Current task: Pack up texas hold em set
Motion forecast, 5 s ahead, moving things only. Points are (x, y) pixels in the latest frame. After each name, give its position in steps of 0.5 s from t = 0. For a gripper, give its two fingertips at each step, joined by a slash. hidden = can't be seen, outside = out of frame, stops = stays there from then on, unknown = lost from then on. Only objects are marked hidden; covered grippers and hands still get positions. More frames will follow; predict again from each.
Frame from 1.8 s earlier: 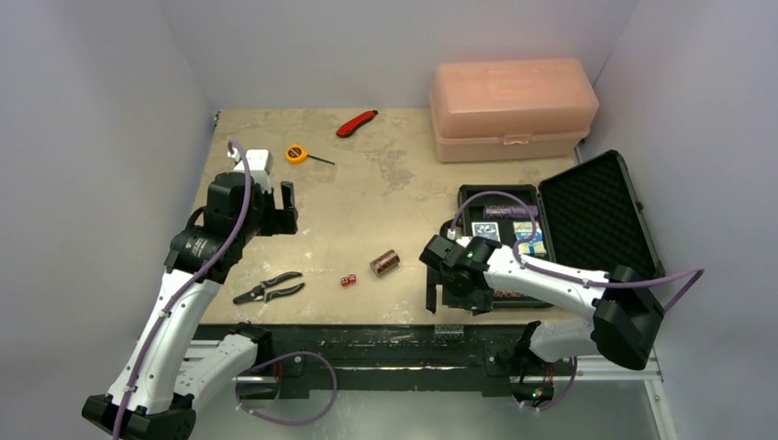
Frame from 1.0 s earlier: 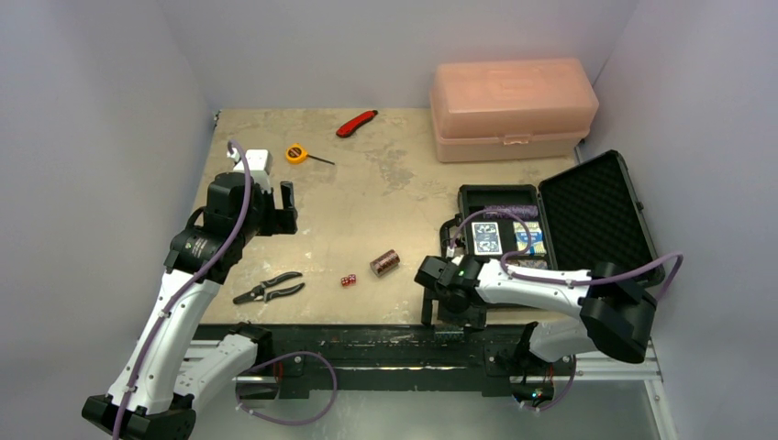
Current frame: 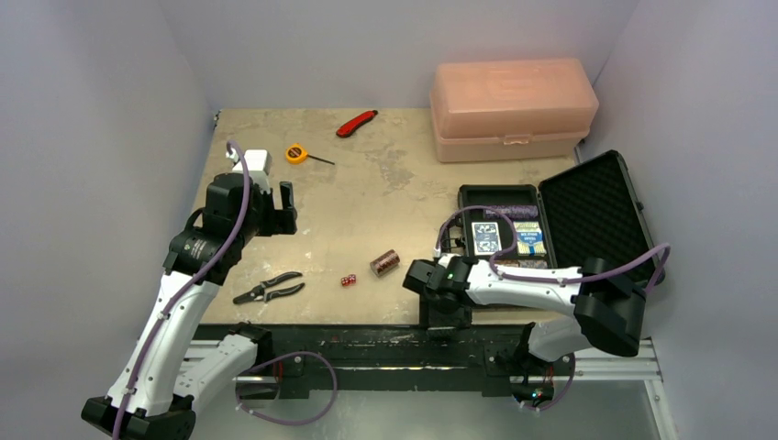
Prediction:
robot's right gripper: (428, 327)/(453, 328) (402, 280)/(428, 281) (411, 224)/(438, 223) (449, 195)/(475, 196) (482, 180)/(507, 185) (482, 183)/(507, 187) (506, 177)/(531, 182) (501, 182)/(525, 185) (503, 190)/(526, 193) stops

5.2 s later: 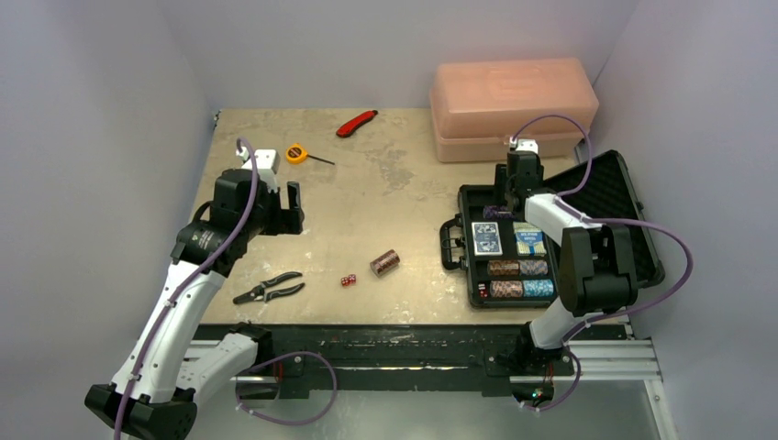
robot's right gripper: (505, 192)/(528, 194) (502, 182)/(535, 186) (495, 174)/(519, 177) (493, 188)/(500, 188) (495, 190)/(501, 191) (498, 193)/(505, 193) (497, 193)/(505, 194) (484, 181)/(504, 182) (461, 157)/(492, 157) (446, 152)/(480, 144) (444, 153)/(472, 147)

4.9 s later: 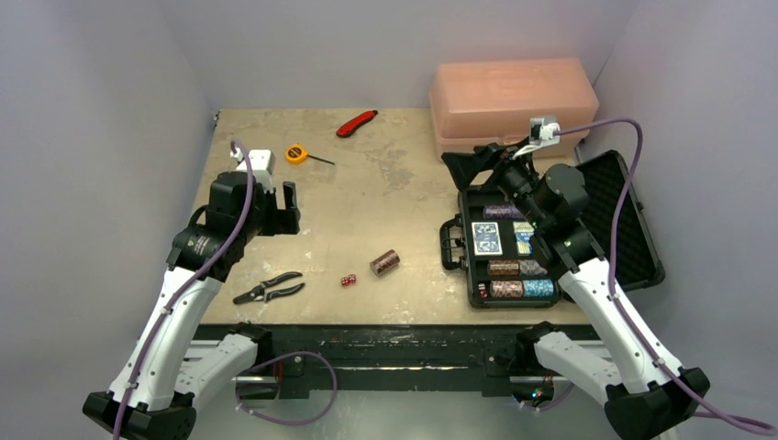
robot's right gripper: (446, 153)/(475, 147) (424, 165)/(450, 159) (392, 207)/(421, 193) (374, 243)/(403, 226) (372, 265)/(400, 247) (371, 266)/(399, 248) (370, 266)/(398, 248) (372, 268)/(397, 251) stops

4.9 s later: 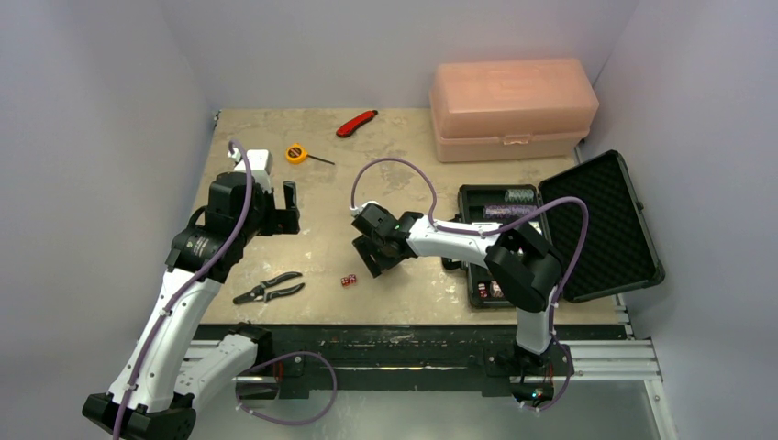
robot's right gripper: (375, 270)/(395, 257) (372, 260)/(393, 247) (375, 244)/(397, 232) (400, 214)/(424, 205) (430, 199)/(456, 192) (458, 181)/(484, 178) (458, 174)/(483, 171) (468, 174)/(493, 172) (475, 174)/(500, 174) (478, 184)/(502, 185) (480, 187)/(504, 189)

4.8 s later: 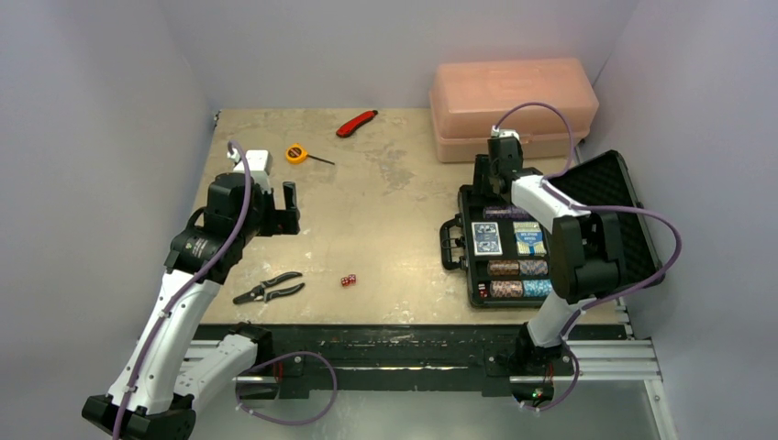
robot's right gripper: (480, 187)/(504, 189) (481, 187)/(504, 189) (482, 191)/(505, 194) (483, 193)/(506, 196) (482, 193)/(507, 196) (480, 186)/(509, 189) (474, 178)/(491, 180) (471, 190)/(472, 190) (480, 194)/(480, 194) (482, 193)/(482, 193) (472, 183)/(485, 183)

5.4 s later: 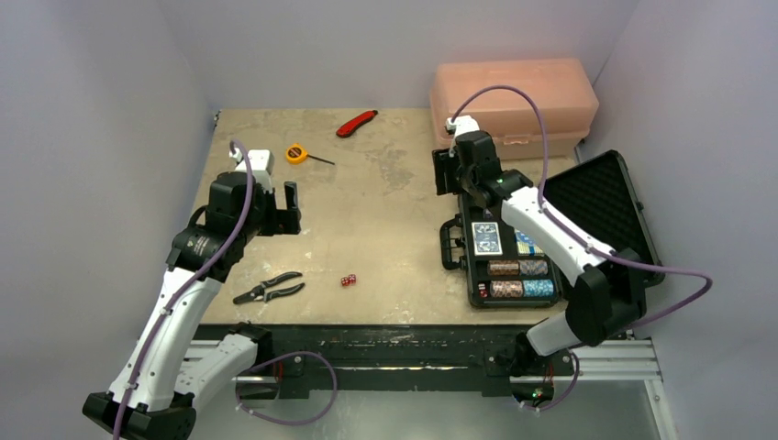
robot's right gripper: (437, 180)/(458, 176) (383, 232)/(400, 213) (367, 280)/(374, 252) (357, 287)/(358, 260) (356, 287)/(356, 267) (351, 280)/(350, 267) (352, 283)/(352, 271) (352, 282)/(352, 272) (350, 283)/(350, 275) (350, 280)/(350, 276) (358, 260)/(360, 256)

